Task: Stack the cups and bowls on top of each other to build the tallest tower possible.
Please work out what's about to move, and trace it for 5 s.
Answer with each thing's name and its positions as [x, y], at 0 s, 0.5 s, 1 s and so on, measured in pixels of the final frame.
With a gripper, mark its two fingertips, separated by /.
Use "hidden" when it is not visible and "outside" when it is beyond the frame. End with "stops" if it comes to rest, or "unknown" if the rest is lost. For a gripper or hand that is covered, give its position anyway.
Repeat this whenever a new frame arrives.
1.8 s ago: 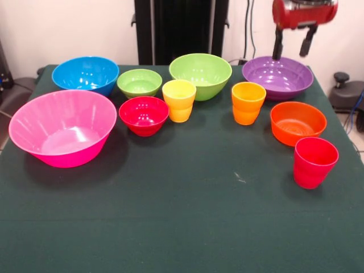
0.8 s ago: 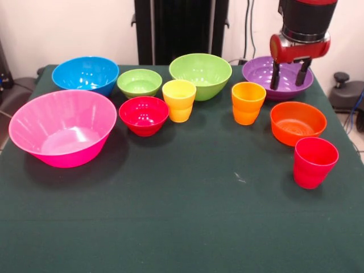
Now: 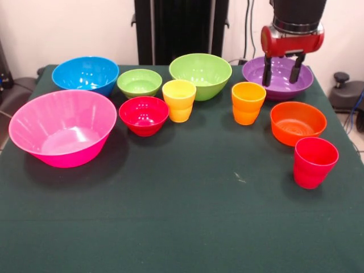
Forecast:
gripper: [292, 83]/[273, 85] [296, 76]/[276, 79] [286, 77]/[265, 79] [253, 82]/[232, 84] [256, 82]/[235, 84] [263, 83]/[242, 85] [263, 82]/[243, 85] [256, 83]/[236, 86] [258, 83]/[237, 86] [260, 83]/[240, 86] [265, 82]/[245, 86]

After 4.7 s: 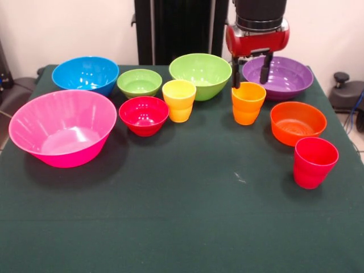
gripper: [263, 83]/[243, 86] [265, 82]/[245, 86] [272, 82]/[252, 85] [286, 79]/[267, 83] [295, 79]/[276, 84] [285, 90]/[267, 95] [273, 106]/[256, 110] [268, 105]/[251, 109] [271, 98]/[253, 101] [272, 96]/[254, 99] [271, 90]/[253, 93]

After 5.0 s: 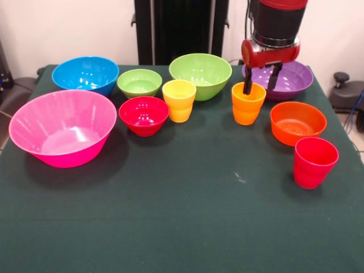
gripper: [271, 90]/[253, 94] [268, 87]/[251, 90] [264, 90]/[247, 93] [264, 90]/[248, 94] [264, 90]/[248, 94] [265, 90]/[249, 94] [268, 90]/[252, 94] [270, 91]/[253, 94] [271, 90]/[255, 94] [276, 89]/[259, 93] [278, 90]/[261, 94]

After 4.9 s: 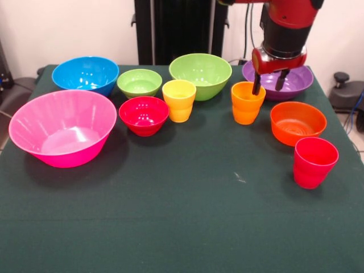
gripper: [278, 90]/[261, 93] [277, 98]/[261, 101] [274, 102]/[258, 105] [274, 102]/[258, 105] [278, 100]/[261, 103] [282, 95]/[265, 98] [282, 94]/[265, 97] [283, 92]/[266, 95] [285, 83]/[267, 86] [287, 82]/[269, 85] [290, 81]/[273, 85]

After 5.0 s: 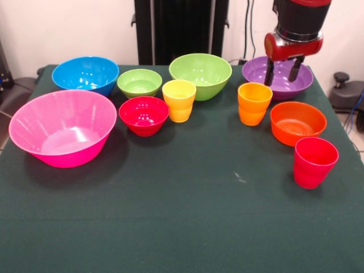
gripper: [290, 81]/[273, 85] [293, 75]/[276, 78] [288, 70]/[271, 73] [269, 71]/[252, 73] [264, 69]/[248, 72] [267, 70]/[250, 72] [264, 73]/[249, 76] [263, 78]/[247, 81] [262, 67]/[246, 70] [257, 60]/[241, 63] [257, 61]/[242, 64]

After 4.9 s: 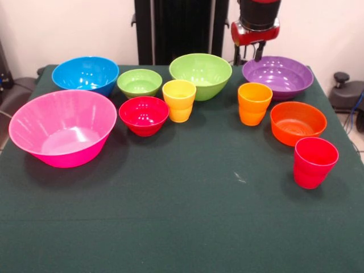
purple bowl: [278, 78] [278, 78] [278, 78] [278, 78] [275, 74] [272, 70] [270, 68] [271, 69] [275, 76] [275, 77] [280, 77]
gripper: [258, 61]/[242, 64] [256, 61]/[241, 65] [254, 66]/[240, 70] [254, 75]/[240, 79] [252, 80]/[239, 83] [251, 80]/[237, 84] [249, 81]/[238, 83] [249, 81]/[238, 83] [249, 81]/[243, 82] [249, 77]/[249, 77] [254, 76]/[254, 76]

